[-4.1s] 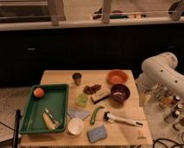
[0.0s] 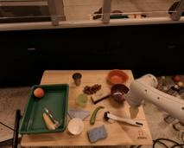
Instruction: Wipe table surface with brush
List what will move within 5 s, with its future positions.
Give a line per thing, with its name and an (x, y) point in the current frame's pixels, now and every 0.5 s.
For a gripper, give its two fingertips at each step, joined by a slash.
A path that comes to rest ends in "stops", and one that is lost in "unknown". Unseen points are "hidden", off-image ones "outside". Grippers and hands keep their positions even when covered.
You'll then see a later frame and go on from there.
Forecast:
robot's right gripper: (132, 118)/(124, 99) (134, 122)/(125, 102) (136, 129)/(126, 108) (133, 130)/(123, 110) (131, 128)/(119, 109) (130, 126)/(118, 108) (130, 125)/(118, 108) (130, 124)/(117, 108) (129, 124)/(116, 108) (128, 125)/(116, 109) (126, 126)/(114, 110)

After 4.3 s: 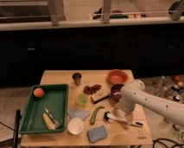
robot's right gripper: (129, 124)/(116, 108) (127, 125)/(114, 109) (127, 125)/(114, 109) (128, 126)/(115, 109) (130, 128)/(118, 110) (131, 129)/(121, 111) (130, 124)/(126, 118) (129, 121)/(129, 120) (129, 119)/(128, 118) (127, 117)/(127, 116) (126, 117)/(125, 115)

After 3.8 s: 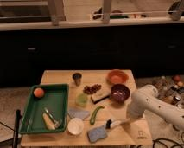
white dish brush with black bristles: (124, 121) (122, 121) (121, 120) (122, 119) (121, 117) (122, 117) (124, 118) (127, 114) (124, 116) (124, 120) (130, 118)
robot's right gripper: (129, 120)/(129, 119) (128, 117)/(127, 116) (126, 116)/(125, 115) (130, 116)/(129, 115) (130, 112)/(129, 111) (125, 116)/(124, 115) (134, 116)/(133, 115) (135, 112)/(134, 111) (127, 112)/(127, 111) (132, 118)/(131, 117) (139, 116)/(139, 115)

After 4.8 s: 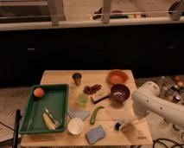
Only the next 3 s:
white dish brush with black bristles: (131, 121) (130, 115) (123, 115) (125, 119) (130, 118) (127, 115) (124, 114)
robot's right gripper: (139, 117)/(138, 116) (139, 112)/(138, 111) (129, 112)/(129, 110) (132, 116)/(131, 115) (139, 114)/(138, 113) (135, 109)/(134, 108) (129, 111)/(128, 110)

